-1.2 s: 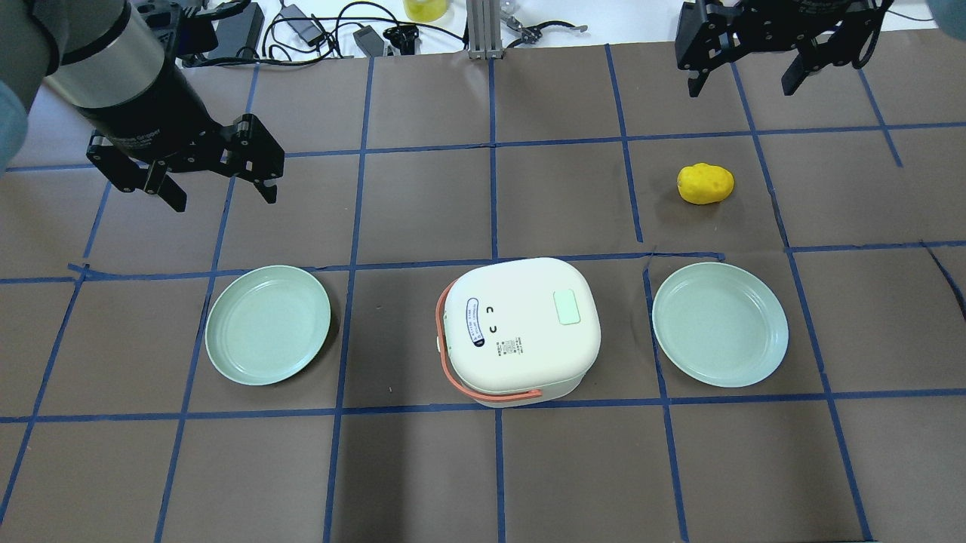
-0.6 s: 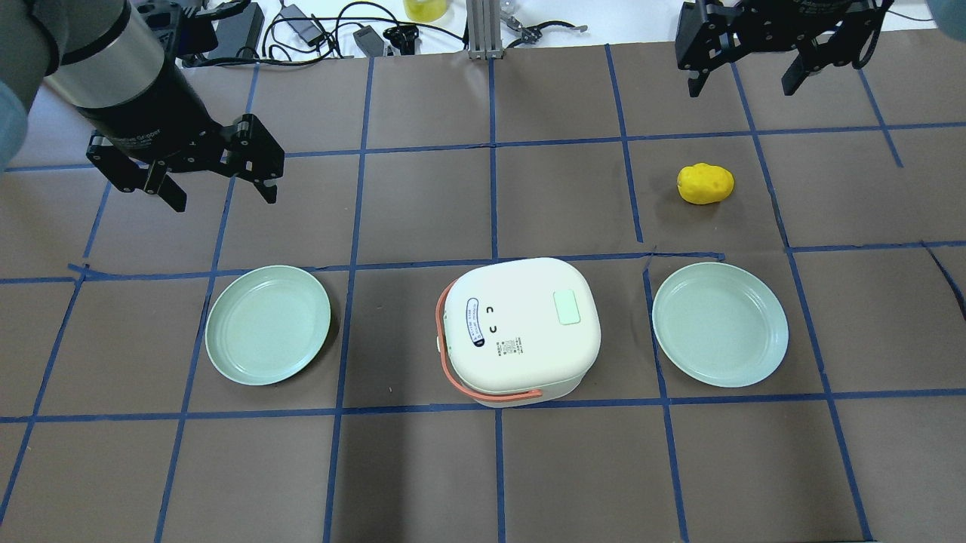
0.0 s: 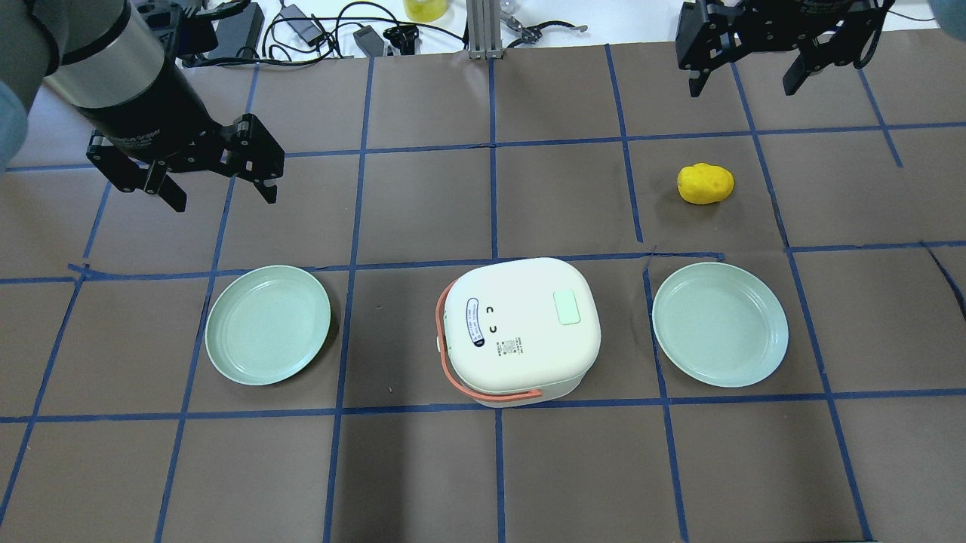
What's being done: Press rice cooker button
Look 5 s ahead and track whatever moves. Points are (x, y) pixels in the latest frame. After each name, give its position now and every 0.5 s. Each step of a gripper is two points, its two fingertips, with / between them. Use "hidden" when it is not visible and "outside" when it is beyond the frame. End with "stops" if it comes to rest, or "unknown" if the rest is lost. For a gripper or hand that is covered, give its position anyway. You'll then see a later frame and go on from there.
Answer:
robot's right gripper: (697, 88)/(785, 87) (697, 88)/(785, 87) (690, 99)/(775, 98) (650, 184)/(669, 183) (598, 263)/(598, 263) (573, 297)/(573, 297) (567, 303)/(567, 303) (565, 295)/(566, 295) (555, 249)/(611, 247) (598, 170)/(679, 172) (611, 155)/(693, 156)

